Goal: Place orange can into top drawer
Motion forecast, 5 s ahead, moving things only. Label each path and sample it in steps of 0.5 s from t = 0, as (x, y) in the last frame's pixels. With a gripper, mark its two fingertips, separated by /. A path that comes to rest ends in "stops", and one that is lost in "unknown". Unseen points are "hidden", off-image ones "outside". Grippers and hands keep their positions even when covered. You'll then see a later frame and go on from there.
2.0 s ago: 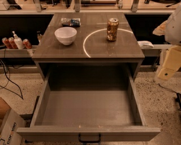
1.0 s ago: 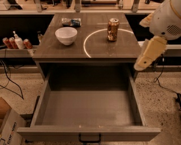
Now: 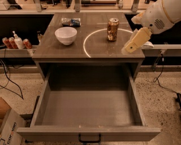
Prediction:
orange can: (113, 29) (113, 29) (113, 29) (113, 29) (113, 29) (113, 29) (113, 29) (110, 30) (110, 27) (107, 24) (97, 22)
robot gripper with yellow fingers: (124, 52)/(132, 20) (120, 49)/(129, 20) (116, 47)/(126, 21) (111, 49)/(124, 26) (108, 43)/(122, 24) (106, 36)/(118, 22) (103, 31)/(112, 20) (103, 28)/(109, 21) (104, 24)/(109, 18) (101, 20)/(106, 13) (90, 20)/(97, 10)

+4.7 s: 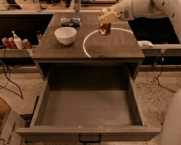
orange can: (105, 22) (93, 23) (80, 34) (72, 50) (73, 66) (74, 71) (75, 76) (74, 84) (75, 91) (76, 97) (79, 100)
robot gripper with yellow fingers: (99, 19)/(105, 11) (86, 20)/(93, 10) (72, 32)/(80, 20) (63, 48)/(71, 36) (63, 63)/(72, 52) (64, 69)/(73, 58) (66, 75)/(74, 64) (65, 83)/(74, 72) (66, 90)/(74, 79) (68, 95)/(75, 86) (72, 99)/(78, 90)

